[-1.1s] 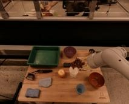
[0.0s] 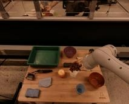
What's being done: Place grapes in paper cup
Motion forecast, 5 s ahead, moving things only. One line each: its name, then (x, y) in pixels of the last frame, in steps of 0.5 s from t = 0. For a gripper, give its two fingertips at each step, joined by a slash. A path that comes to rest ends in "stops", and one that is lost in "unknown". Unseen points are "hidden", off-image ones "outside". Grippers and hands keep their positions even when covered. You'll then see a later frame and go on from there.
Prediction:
bunch of dark grapes: (76, 67) (75, 68) (74, 68) (75, 68) (75, 68) (75, 69) (74, 69) (73, 69) (73, 69) (72, 70) (71, 70)
white paper cup: (74, 72) (73, 72) (73, 72) (73, 72) (73, 72) (73, 72) (73, 72) (73, 72) (73, 72) (71, 72) (71, 72)
robot's right gripper: (80, 66)/(80, 64) (79, 67)/(79, 65) (79, 67)/(78, 65) (80, 67)/(80, 65) (80, 67)/(79, 65) (79, 68)/(78, 66) (78, 68)/(77, 66) (78, 67)/(77, 66) (78, 67)/(77, 66) (77, 69)/(76, 66) (78, 72)/(72, 62)

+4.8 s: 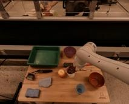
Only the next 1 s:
robot's right gripper: (77, 71)/(73, 64) (78, 73)/(71, 60) (79, 73)/(72, 60)

